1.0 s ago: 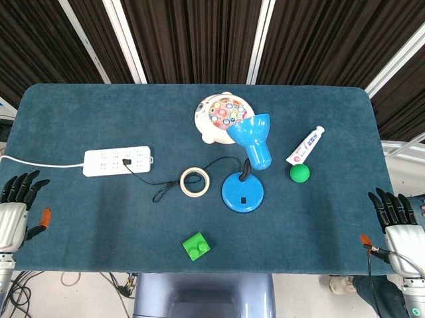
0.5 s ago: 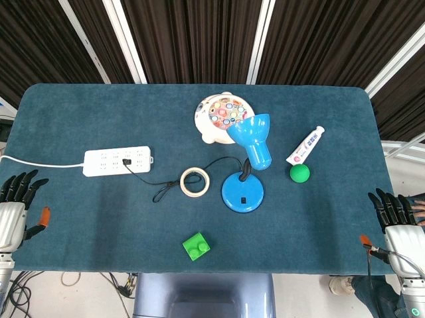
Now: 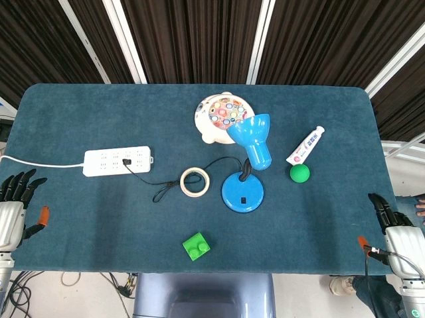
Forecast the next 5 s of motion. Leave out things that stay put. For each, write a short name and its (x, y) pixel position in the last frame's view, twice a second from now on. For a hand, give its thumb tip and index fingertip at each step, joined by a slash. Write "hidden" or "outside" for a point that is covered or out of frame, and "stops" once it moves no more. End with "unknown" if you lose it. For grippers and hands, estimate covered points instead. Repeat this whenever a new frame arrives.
left robot hand: (46, 207)/(46, 180) (44, 206)/(45, 178) (44, 206)/(45, 178) (44, 206)/(44, 178) (43, 206)/(43, 178) (43, 206)/(42, 178) (42, 205)/(41, 178) (42, 205)/(41, 178) (41, 205)/(40, 178) (41, 205)/(39, 177) (41, 202)/(40, 173)
right robot hand: (360, 237)/(370, 195) (339, 234)/(335, 199) (291, 227)/(282, 198) (267, 224)/(257, 197) (259, 224)/(248, 198) (256, 226)/(244, 199) (253, 226)/(243, 200) (254, 227)/(243, 201) (255, 227)/(243, 200) (260, 223)/(248, 196) (289, 217)/(283, 185)

